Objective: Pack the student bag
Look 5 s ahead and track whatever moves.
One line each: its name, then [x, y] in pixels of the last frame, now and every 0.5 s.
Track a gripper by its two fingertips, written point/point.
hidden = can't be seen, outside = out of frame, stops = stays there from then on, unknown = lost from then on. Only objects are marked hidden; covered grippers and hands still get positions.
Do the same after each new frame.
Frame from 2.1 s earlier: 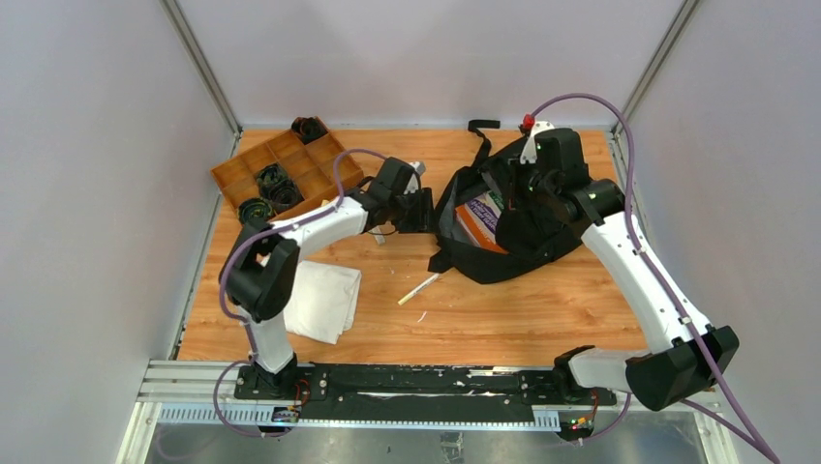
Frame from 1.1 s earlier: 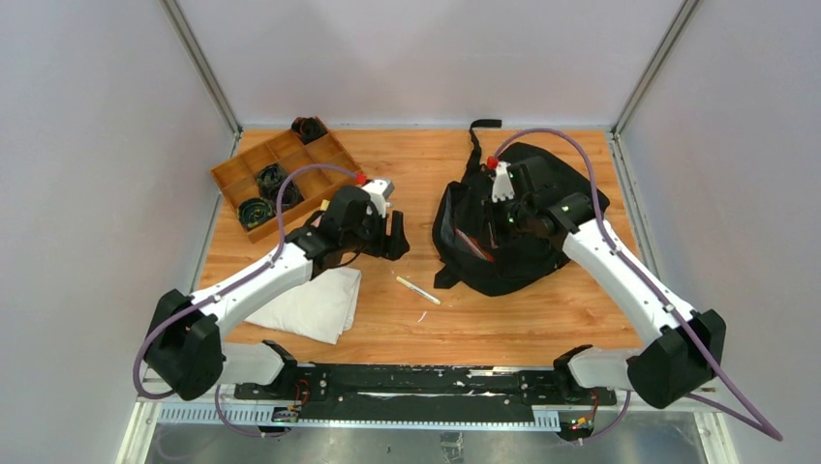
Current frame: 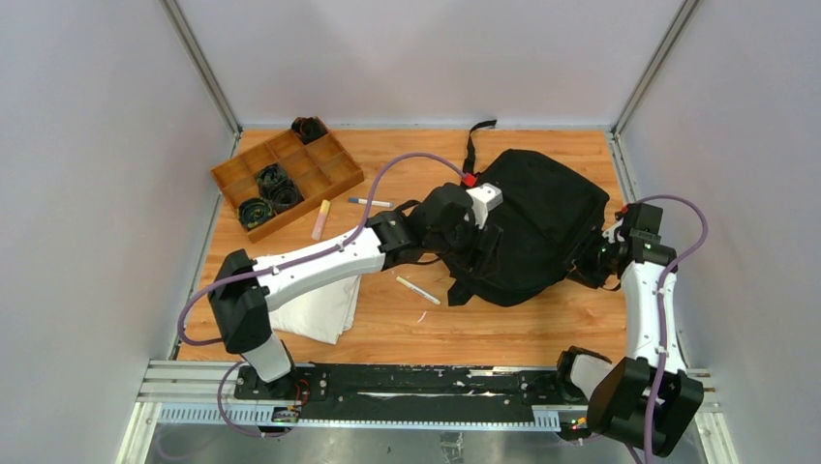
robot's left gripper: [475, 251]/[497, 266] [461, 267]/[490, 267] [470, 271]/[492, 264] [472, 247]/[472, 246] [467, 225]/[467, 225] [470, 233]/[470, 233] [472, 235]/[472, 235] [474, 236]/[474, 236] [477, 237]/[477, 237] stops
robot's right gripper: [556, 264]/[567, 274] [550, 258]/[564, 272] [547, 259]/[561, 273] [551, 260]/[566, 274] [555, 256]/[560, 260] [542, 250]/[548, 254] [550, 256]/[559, 261] [545, 266]/[550, 270] [540, 274]/[546, 278] [545, 272]/[545, 272] [541, 267]/[546, 270]

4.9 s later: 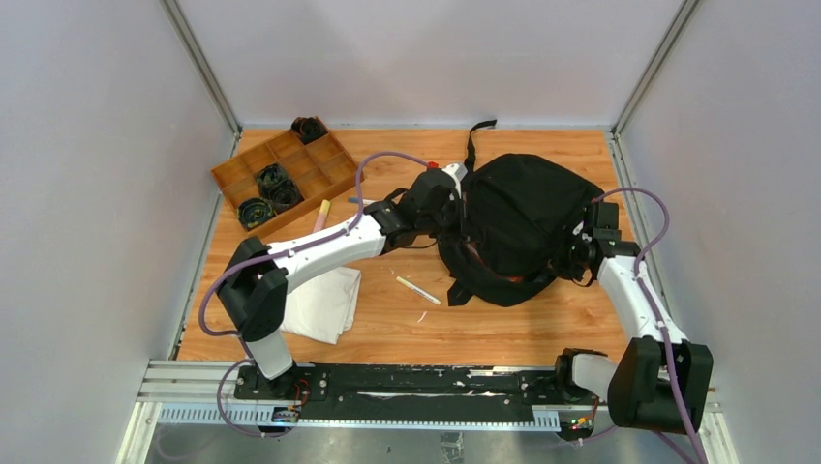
robot's left gripper: [480, 238]/[480, 238] [478, 244]/[478, 244] [477, 246]/[477, 246] [476, 247]/[476, 247] [474, 246]/[474, 246] [455, 236]/[470, 236] [483, 240]/[498, 247] [476, 256]/[487, 261] [457, 279]/[464, 282] [469, 279]/[475, 281] [461, 254]/[471, 260]
robot's right gripper: [542, 267]/[545, 269] [539, 270]/[545, 274] [546, 265]/[546, 265] [535, 260]/[535, 260] [536, 267]/[536, 267] [538, 279]/[538, 279] [530, 274]/[530, 274] [527, 276]/[527, 276] [527, 285]/[527, 285] [499, 285]/[499, 285] [495, 280]/[495, 280]

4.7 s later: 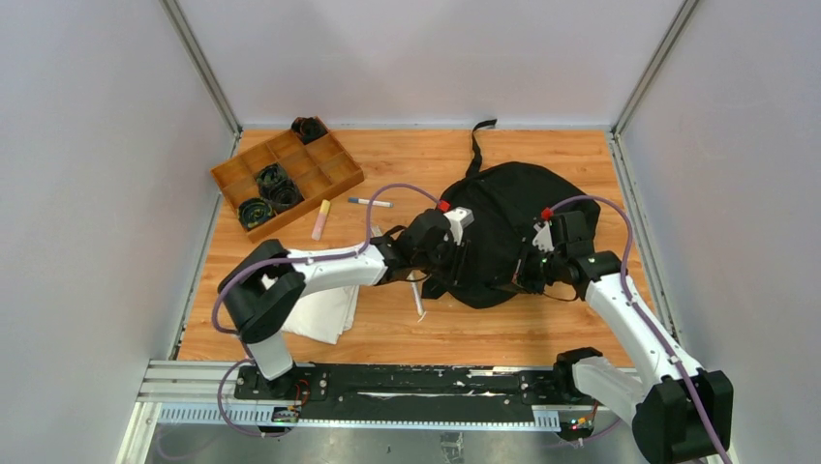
black backpack: [512, 233] [512, 233] [512, 233] [512, 233] [512, 233] [512, 233] [515, 232] [528, 227] stops
robot's left gripper: [467, 276]/[474, 279] [474, 246]/[485, 253] [478, 268]/[490, 276] [486, 267]/[496, 284] [493, 277]/[498, 285] [496, 279]/[496, 279] [481, 282]/[481, 282] [465, 265]/[465, 265] [468, 260]/[468, 260] [470, 256]/[470, 256] [470, 252]/[470, 252]
robot's right gripper: [493, 284]/[493, 284] [496, 274]/[503, 278] [505, 269]/[512, 272] [538, 259]/[550, 266] [534, 260]/[546, 268] [517, 273]/[528, 284] [526, 277]/[526, 277] [562, 266]/[566, 270] [502, 256]/[517, 255] [478, 271]/[493, 258] [486, 261]/[486, 261]

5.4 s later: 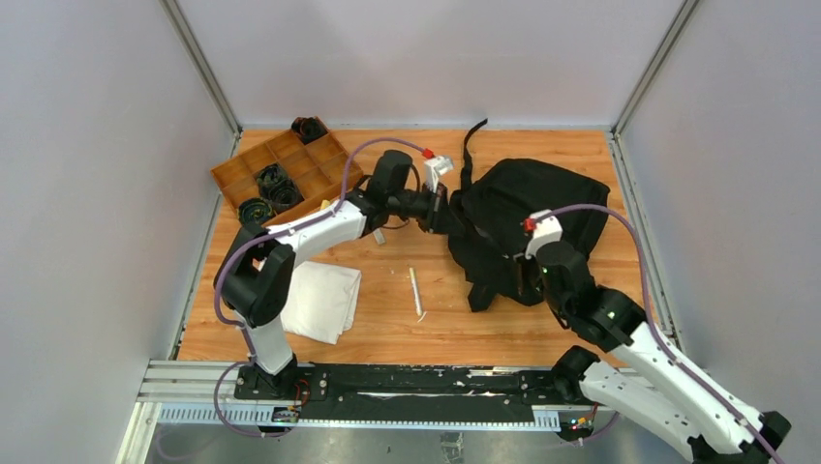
robot's left gripper: [462, 230]/[462, 230] [458, 224]/[458, 225] [456, 229]/[468, 231] [463, 247]/[469, 246] [499, 207]/[499, 207] [486, 219]/[485, 213] [469, 226]/[485, 229] [469, 270]/[480, 277] [460, 282]/[472, 288] [460, 274]/[470, 276] [473, 257]/[478, 257]
robot's right gripper: [516, 263]/[516, 263] [520, 277]/[530, 274] [506, 257]/[526, 252] [513, 253]/[533, 249] [520, 251]/[539, 249] [517, 262]/[535, 259] [511, 270]/[525, 267] [514, 268]/[528, 266] [493, 277]/[500, 274] stops

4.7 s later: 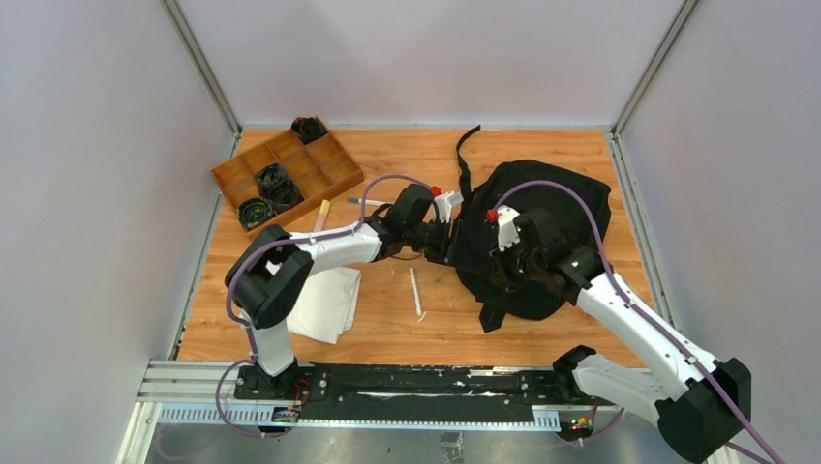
robot's left gripper: [465, 266]/[474, 267] [479, 252]/[482, 253] [483, 262]/[492, 264] [471, 263]/[481, 271] [481, 264]/[491, 277] [490, 265]/[498, 276] [478, 263]/[486, 273] [483, 271]/[491, 279] [487, 272]/[496, 279] [492, 275]/[497, 280] [496, 276]/[496, 276]

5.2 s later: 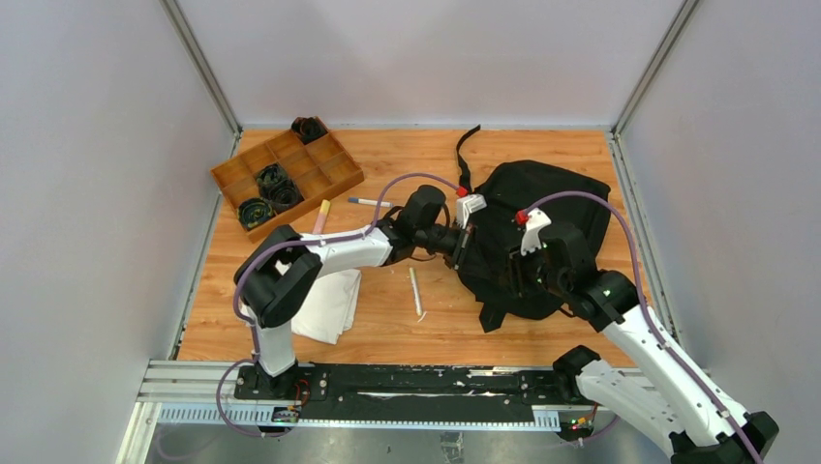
black backpack: [530, 237] [528, 235] [526, 235] [530, 236] [532, 236] [533, 236] [534, 237] [540, 245] [545, 250] stops
robot's left gripper: [489, 274]/[489, 274] [480, 261]/[480, 261] [478, 257]/[478, 257] [448, 230]/[448, 230] [448, 216]/[448, 216] [452, 219]/[452, 219] [452, 219]/[452, 219] [461, 211]/[461, 211] [463, 178]/[463, 178] [448, 217]/[460, 216] [457, 241]/[474, 235]
robot's right gripper: [500, 279]/[513, 273] [493, 284]/[504, 278] [501, 277]/[501, 277] [521, 276]/[521, 276] [520, 271]/[533, 269] [461, 264]/[485, 248] [476, 258]/[476, 258] [494, 278]/[494, 278] [513, 298]/[513, 298] [490, 282]/[515, 275] [490, 273]/[491, 273]

